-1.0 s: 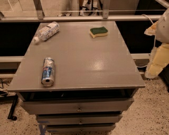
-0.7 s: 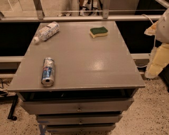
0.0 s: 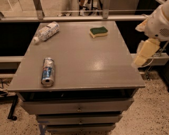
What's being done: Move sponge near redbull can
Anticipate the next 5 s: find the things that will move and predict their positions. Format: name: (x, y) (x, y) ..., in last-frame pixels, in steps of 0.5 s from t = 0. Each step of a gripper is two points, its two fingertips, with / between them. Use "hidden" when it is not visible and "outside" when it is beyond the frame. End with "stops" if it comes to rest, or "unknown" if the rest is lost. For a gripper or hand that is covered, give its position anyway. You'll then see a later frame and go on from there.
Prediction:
green and yellow sponge: (99, 32) (99, 32) (99, 32) (99, 32) (99, 32) (98, 31) (98, 30) (97, 26) (96, 19) (89, 27) (83, 39)
robot gripper: (134, 66)/(136, 28) (117, 51)/(123, 24) (105, 41)/(115, 22) (101, 37)/(110, 23) (98, 36)/(106, 25) (97, 35)/(103, 27) (97, 33)/(103, 27) (98, 30)/(102, 22) (98, 24)/(103, 11) (93, 33)/(95, 16) (87, 45)/(89, 29)

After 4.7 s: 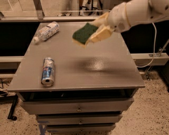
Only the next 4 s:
green and yellow sponge: (85, 35) (83, 42) (80, 51) (76, 59) (71, 65) (68, 67) (66, 65) (66, 67) (67, 69)
robot gripper: (89, 40)/(90, 24) (86, 47)/(88, 31) (83, 56)/(85, 40) (80, 64)/(81, 48) (76, 70)/(77, 55) (71, 71)/(73, 56) (70, 70)/(71, 54) (74, 72)/(75, 48) (79, 74)/(79, 42)

